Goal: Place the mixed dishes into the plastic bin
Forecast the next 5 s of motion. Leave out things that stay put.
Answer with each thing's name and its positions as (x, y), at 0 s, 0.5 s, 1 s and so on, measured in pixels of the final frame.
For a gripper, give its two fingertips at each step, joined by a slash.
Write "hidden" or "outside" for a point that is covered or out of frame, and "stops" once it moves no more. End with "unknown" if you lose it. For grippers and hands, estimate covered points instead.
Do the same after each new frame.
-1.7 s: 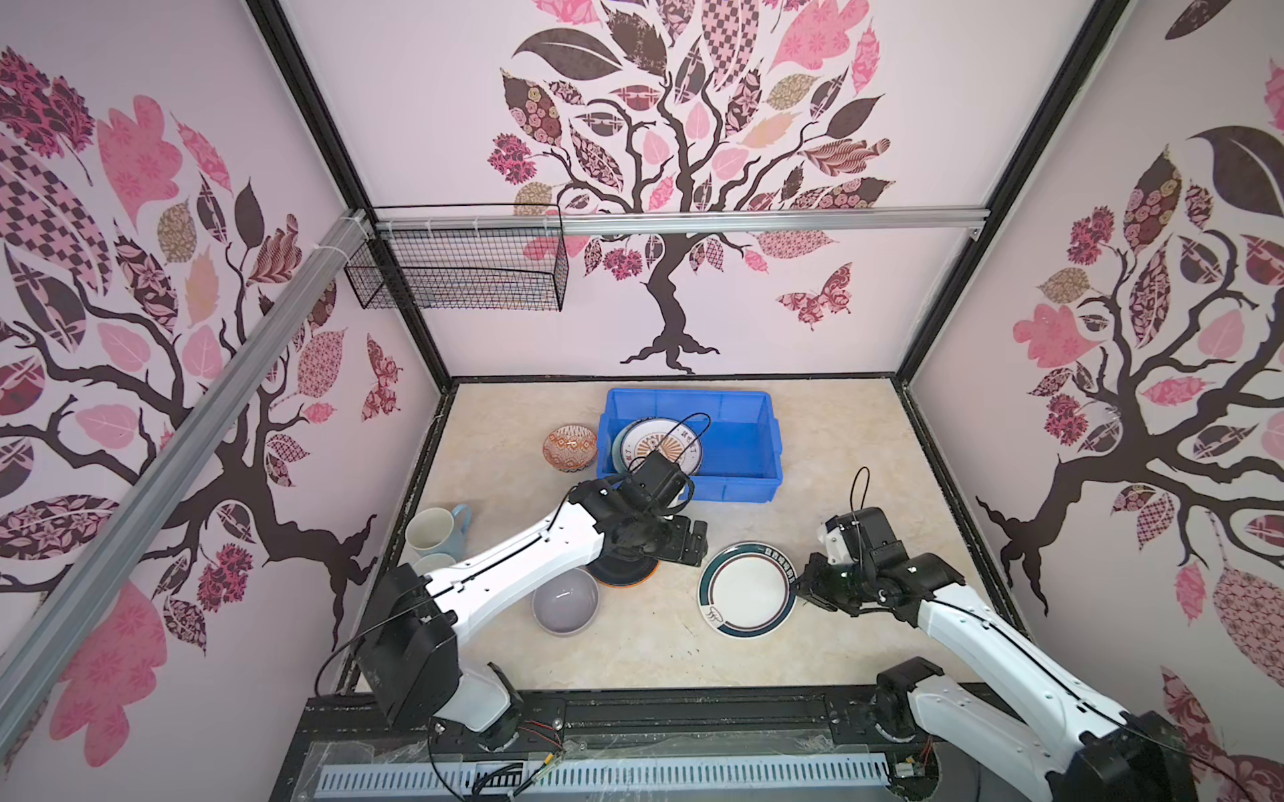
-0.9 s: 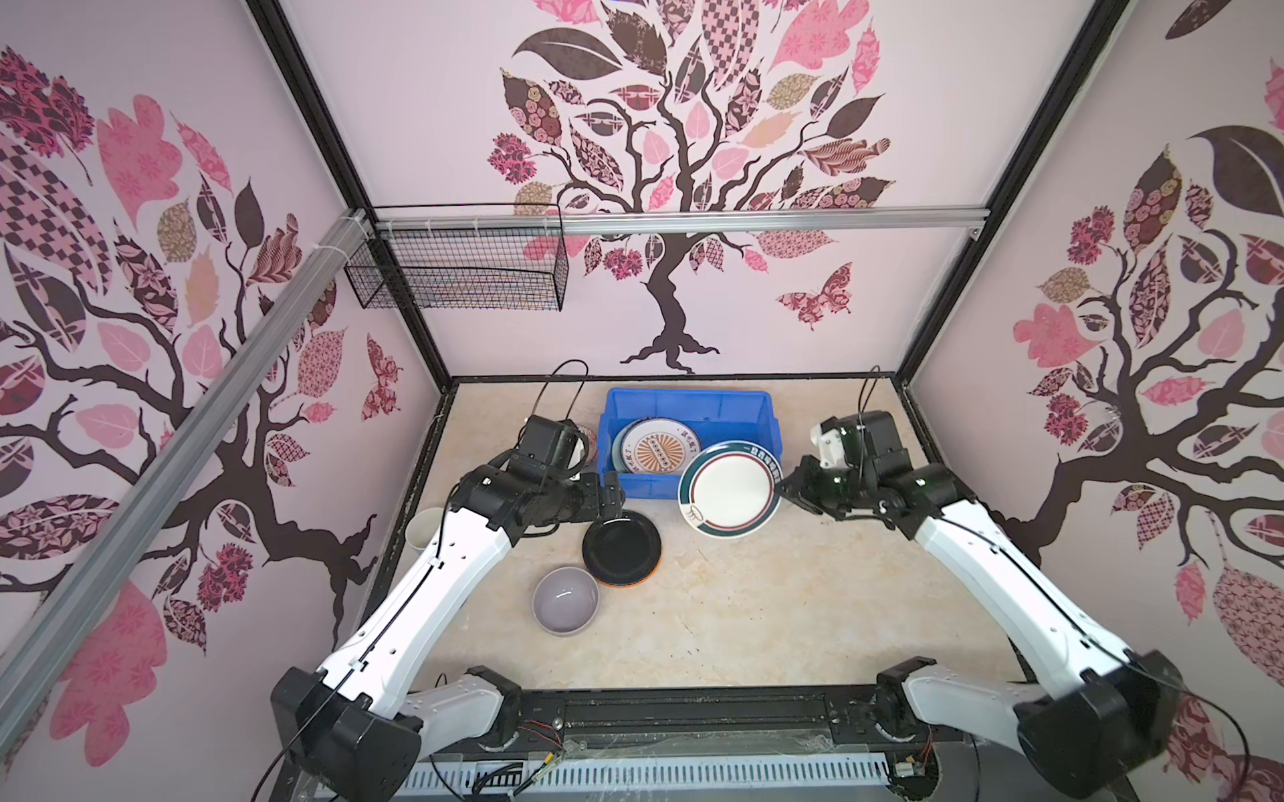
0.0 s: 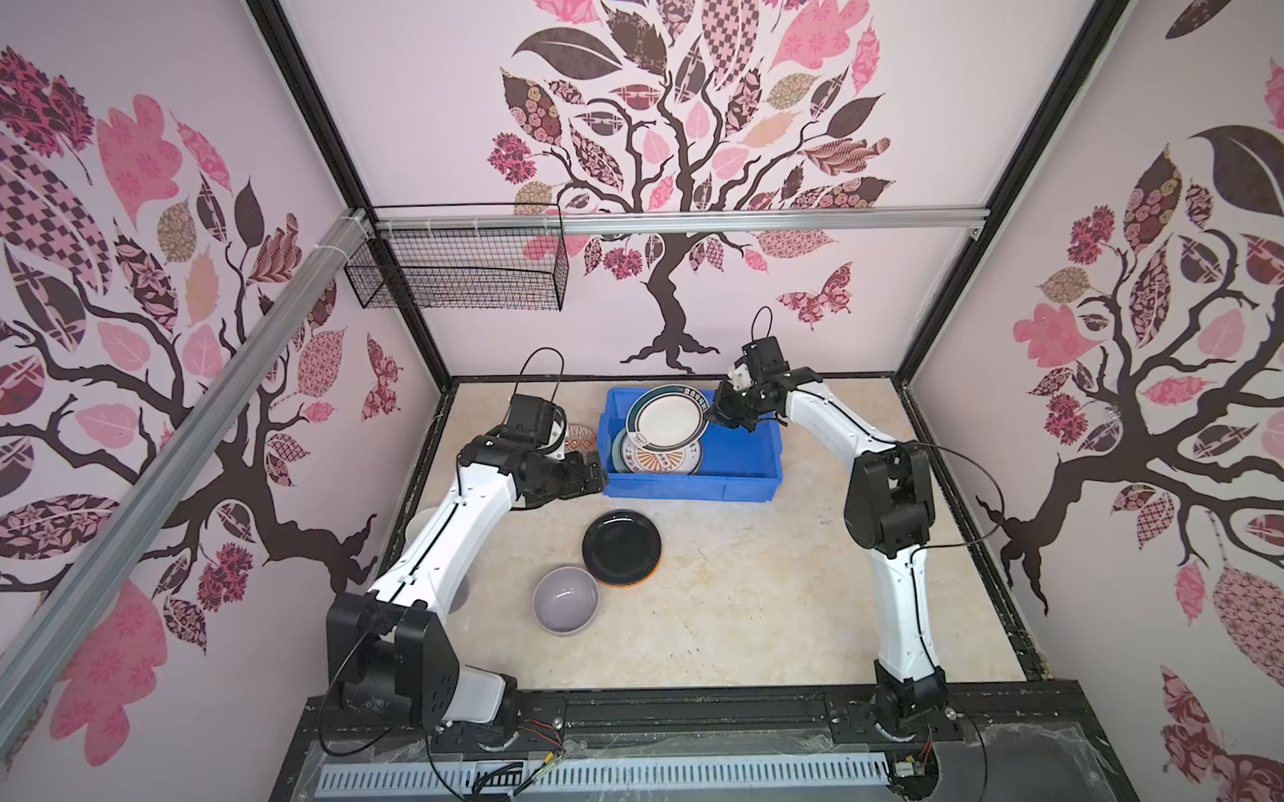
white plate with dark green rim: (668, 419) (660, 441) stops
black plate: (622, 547) (622, 547) (622, 547) (622, 547) (622, 547) (622, 547) (622, 547) (656, 547) (684, 547) stops
orange plate: (622, 551) (622, 551) (622, 551) (622, 551) (622, 551) (622, 551) (622, 551) (656, 551) (684, 551) stops
left gripper: (596, 451)/(602, 491) (599, 450)/(603, 488) (600, 449)/(604, 487) (597, 456)/(602, 494) (590, 489)/(596, 523) (590, 501)/(593, 533) (605, 514)/(605, 547) (645, 519)/(644, 554) (667, 516)/(665, 552) stops
right gripper: (706, 409)/(710, 419) (698, 430)/(702, 440) (699, 434)/(705, 450) (711, 436)/(717, 456) (707, 507)/(718, 522) (689, 538)/(704, 552) (683, 545)/(697, 559) (710, 559)/(724, 573) (726, 562)/(739, 577) (730, 557)/(740, 572) (732, 550)/(740, 564)

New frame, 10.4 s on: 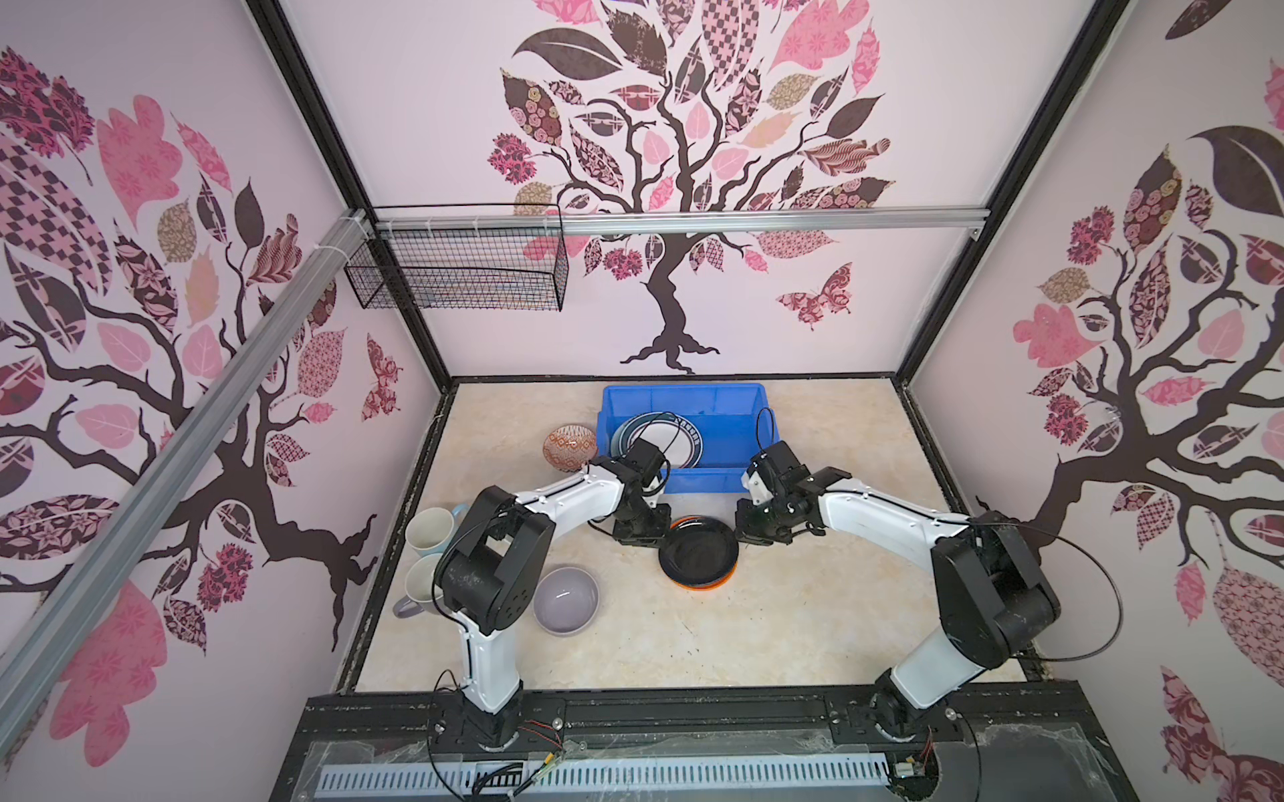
black plate: (698, 551) (694, 559) (686, 533) (674, 481) (666, 423) (666, 434) stops
left gripper: (670, 507)/(666, 543) (676, 507)/(672, 541) (643, 472)/(645, 506) (616, 445)/(622, 483) (608, 449)/(614, 487) (602, 450)/(609, 487) (599, 451)/(608, 486) (613, 458)/(621, 492) (648, 497)/(654, 537) (660, 561)/(660, 608) (654, 541)/(655, 585)
right gripper: (732, 529)/(736, 541) (730, 539)/(734, 549) (723, 514)/(727, 524) (714, 465)/(718, 475) (704, 411)/(708, 421) (700, 422)/(704, 432) (697, 427)/(703, 438) (707, 428)/(717, 442) (740, 487)/(758, 501) (748, 571)/(766, 587) (733, 558)/(748, 572)

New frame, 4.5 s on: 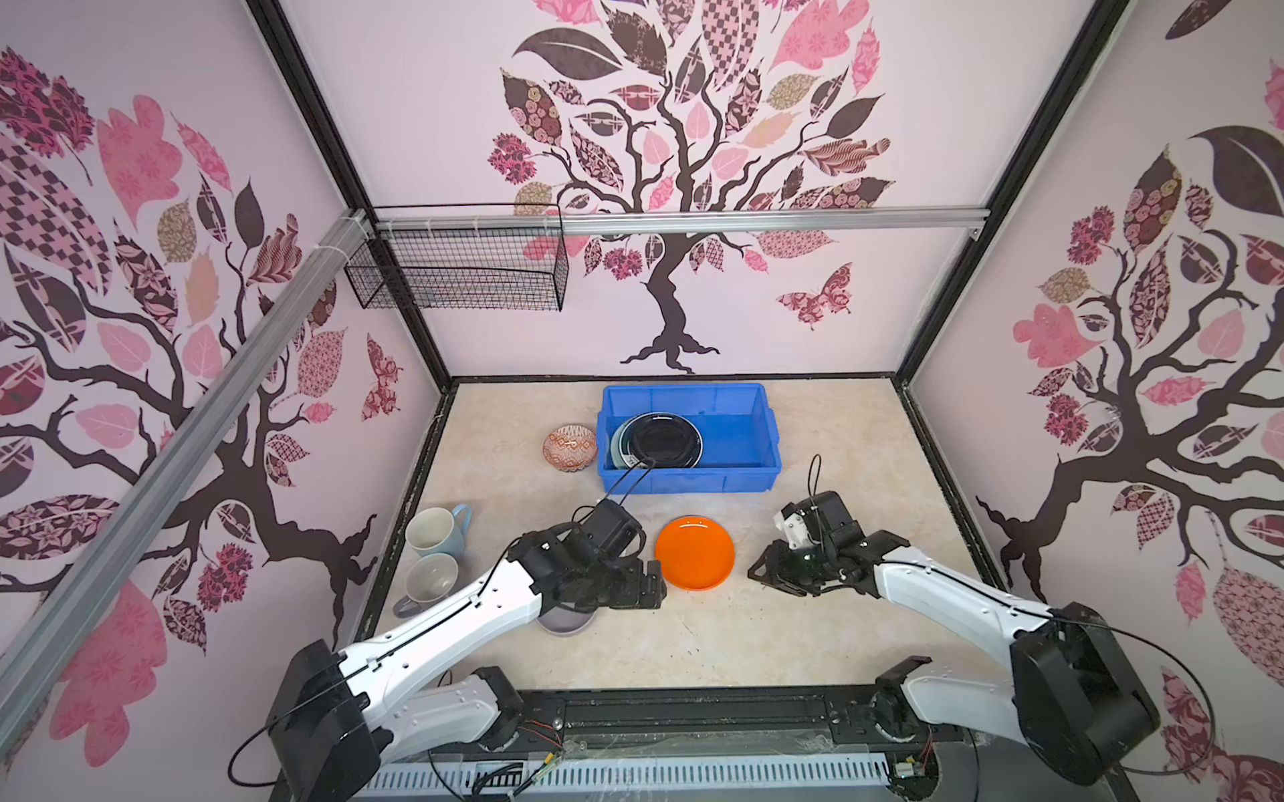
orange plate: (694, 551) (694, 551) (693, 551) (690, 537) (682, 475) (673, 417) (668, 424) (663, 432) (665, 436) stops
left gripper: (660, 561)/(660, 608) (654, 541)/(655, 585) (651, 525)/(652, 566) (641, 498)/(645, 537) (622, 464)/(627, 501) (607, 441)/(613, 477) (603, 439)/(609, 474) (599, 437)/(605, 472) (592, 450)/(601, 483) (584, 466)/(596, 498) (576, 490)/(591, 524)
right gripper: (748, 571)/(766, 587) (733, 558)/(748, 572) (723, 549)/(733, 561) (723, 535)/(729, 544) (716, 475)/(721, 483) (705, 418)/(709, 426) (697, 421)/(702, 430) (690, 424)/(695, 434) (697, 439)/(709, 450) (709, 457)/(727, 470) (712, 485)/(734, 500)

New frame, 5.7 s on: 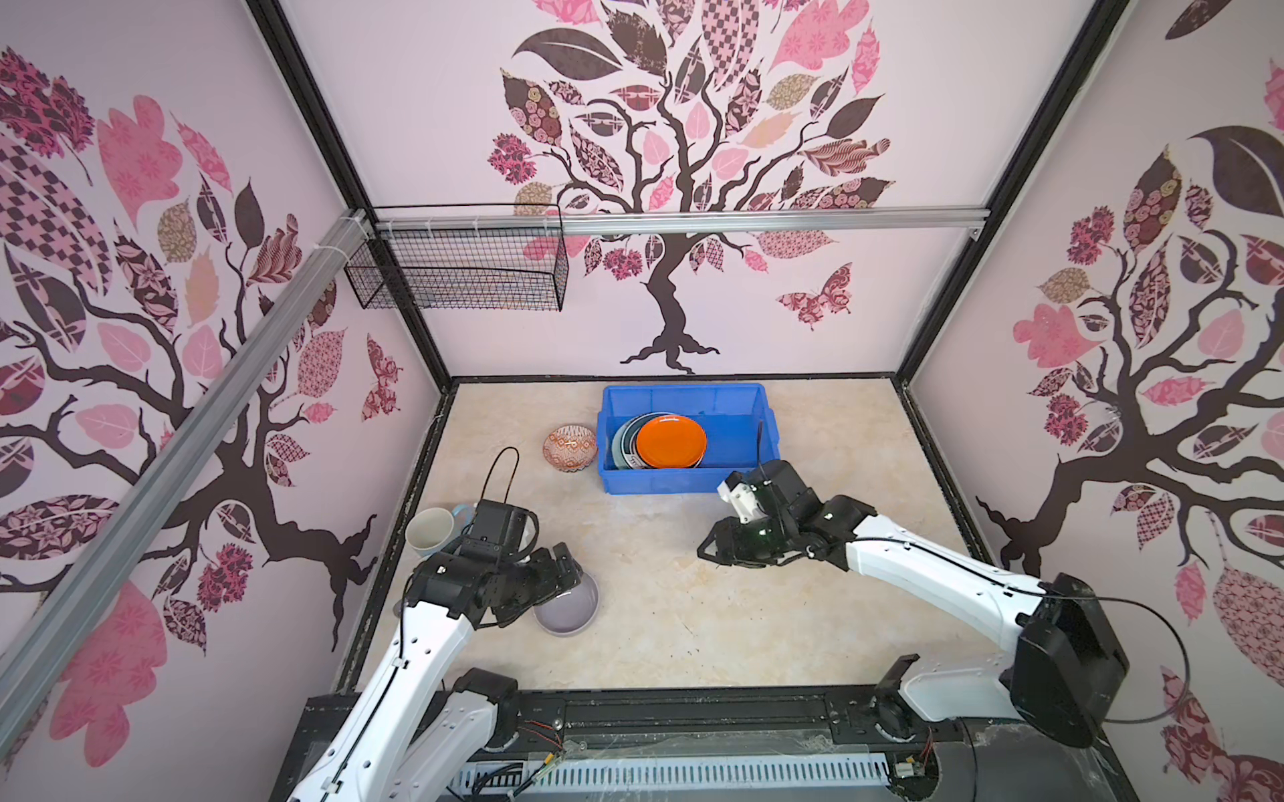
lavender bowl: (566, 599) (570, 597) (574, 594) (582, 587) (586, 571) (598, 495) (633, 430) (651, 423) (665, 430) stops
left gripper: (564, 543)/(582, 581) (564, 559)/(573, 590) (565, 575)/(565, 599) (568, 585)/(560, 604) (574, 571)/(564, 591) (586, 493)/(576, 511) (621, 428)/(611, 444) (639, 417)/(629, 433) (653, 420)/(643, 436) (647, 398)/(649, 422) (559, 394)/(575, 423)
right gripper: (698, 549)/(720, 565) (700, 545)/(722, 562) (701, 541)/(723, 558) (698, 535)/(720, 553) (706, 523)/(728, 541) (722, 493)/(744, 511) (741, 482)/(763, 498) (748, 478)/(770, 494) (753, 477)/(774, 492) (756, 475)/(777, 490) (740, 464)/(762, 479)

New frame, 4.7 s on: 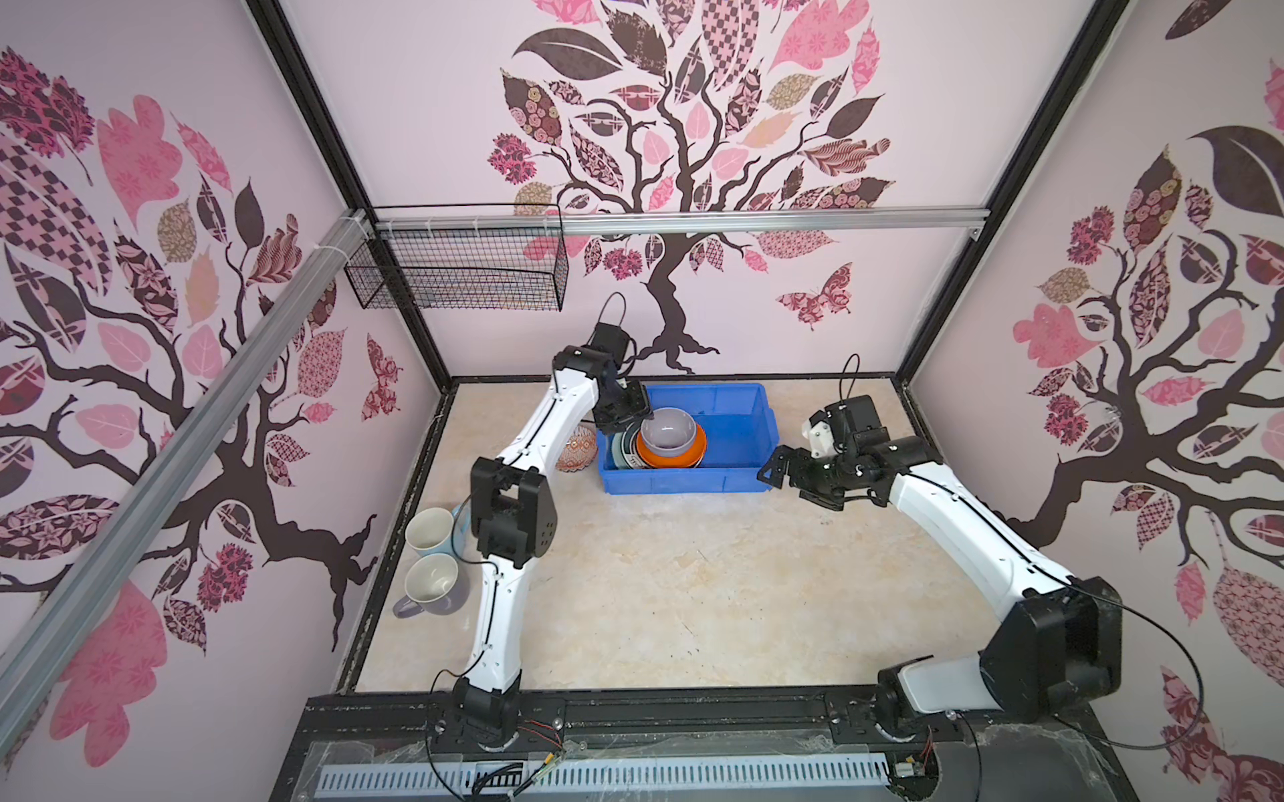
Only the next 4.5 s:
red patterned bowl: (570, 447) (570, 447) (570, 447) (569, 447) (567, 444) (568, 434) (621, 405) (665, 408) (675, 418) (677, 420)
left gripper: (642, 387)/(650, 415) (533, 404)/(551, 431) (542, 432)/(553, 456) (554, 437)/(550, 457) (555, 435)/(550, 455) (557, 428)/(550, 447) (608, 404)/(599, 422) (652, 406)/(641, 424) (662, 413)/(652, 431) (663, 409)/(655, 431)
right gripper: (756, 473)/(778, 489) (729, 460)/(752, 474) (710, 455)/(732, 469) (709, 457)/(731, 471) (712, 466)/(734, 480) (717, 475)/(740, 490) (734, 491)/(760, 508) (754, 503)/(780, 521) (766, 509)/(792, 527) (768, 510)/(795, 528)

